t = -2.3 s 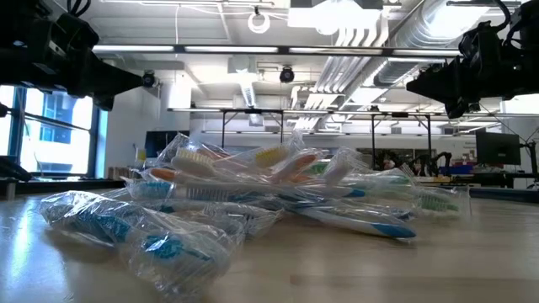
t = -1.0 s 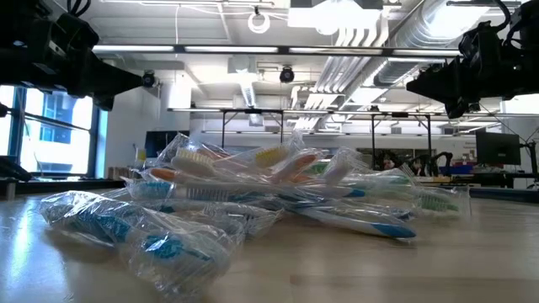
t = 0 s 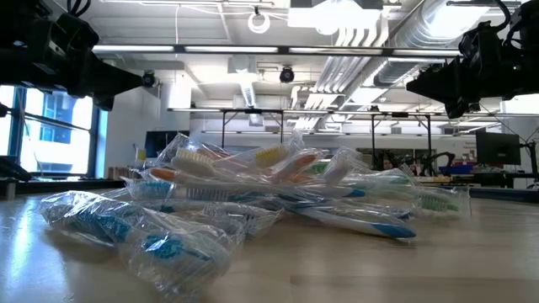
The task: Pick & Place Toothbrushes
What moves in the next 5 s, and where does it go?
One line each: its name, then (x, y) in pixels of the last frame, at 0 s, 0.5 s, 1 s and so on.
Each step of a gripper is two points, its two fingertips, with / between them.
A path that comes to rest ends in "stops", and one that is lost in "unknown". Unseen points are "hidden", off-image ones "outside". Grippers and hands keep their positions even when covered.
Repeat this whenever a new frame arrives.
robot's left gripper: (141, 89)/(140, 88) (141, 89)/(140, 88) (141, 89)/(140, 88) (141, 89)/(140, 88) (141, 87)/(140, 85) (141, 77)/(141, 76) stops
robot's right gripper: (407, 89)/(407, 89) (407, 89)/(407, 90) (407, 89)/(407, 89) (407, 89)/(407, 89) (407, 89)/(407, 89) (409, 63)/(409, 63) (409, 63)/(409, 63) (406, 62)/(406, 62) (394, 62)/(394, 63) (371, 64)/(371, 64) (364, 70)/(364, 70)

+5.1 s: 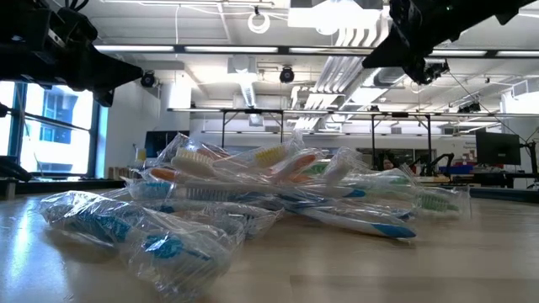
robot's left gripper: (142, 73)/(141, 72) (142, 73)/(141, 72) (142, 73)/(141, 72) (142, 74)/(141, 72) (141, 79)/(140, 78) (141, 79)/(140, 78) (141, 80)/(140, 79) (140, 83)/(139, 82) stops
robot's right gripper: (362, 66)/(362, 66) (363, 68)/(363, 68) (358, 79)/(358, 79) (354, 79)/(354, 79) (354, 79)/(354, 79) (353, 77)/(353, 77) (340, 79)/(340, 79) (356, 115)/(356, 116) (355, 145)/(370, 152) (355, 174)/(371, 179) (354, 174)/(370, 179)

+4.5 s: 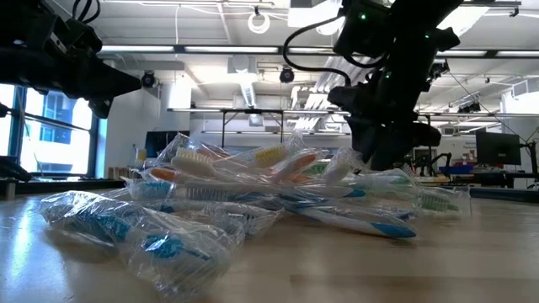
green and white toothbrush in clear wrapper: (372, 181) (372, 181) (372, 181) (373, 181) (379, 182) (384, 160) (380, 100) (379, 64) (361, 75) (334, 100) (323, 123)
robot's right gripper: (355, 174)/(371, 179) (354, 174)/(370, 179) (353, 173)/(369, 179) (354, 182)/(370, 188) (357, 183)/(366, 186) (361, 180)/(361, 180) (352, 106)/(352, 106) (359, 55)/(359, 55) (341, 63)/(341, 63) (324, 91)/(324, 91) (323, 123)/(323, 123)

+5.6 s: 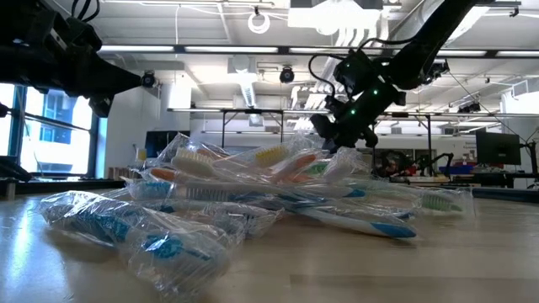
robot's right gripper: (322, 156)/(322, 156) (322, 157)/(322, 157) (322, 157)/(322, 157) (321, 155)/(327, 155) (317, 106)/(322, 107) (329, 91)/(333, 93) (315, 76)/(317, 81) (312, 61)/(313, 66) (312, 60)/(314, 65) (315, 59)/(316, 62) (336, 48)/(336, 49)

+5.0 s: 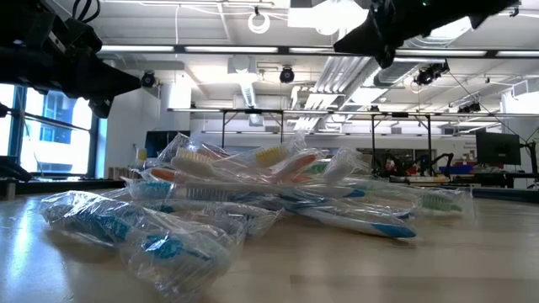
robot's left gripper: (139, 86)/(138, 85) (139, 86)/(138, 85) (144, 85)/(144, 84) (148, 74)/(148, 73) (155, 84)/(155, 82) (173, 79)/(173, 78) (186, 87)/(185, 86) (196, 95)/(196, 95) (209, 120)/(208, 120) (197, 133)/(186, 136) (188, 141)/(173, 142)
robot's right gripper: (336, 48)/(336, 49) (369, 35)/(369, 35) (387, 45)/(387, 45) (387, 47)/(387, 47) (387, 47)/(387, 47) (387, 43)/(387, 43) (387, 42)/(387, 42) (387, 42)/(387, 42) (387, 42)/(387, 43) (387, 45)/(387, 45) (387, 47)/(387, 47)

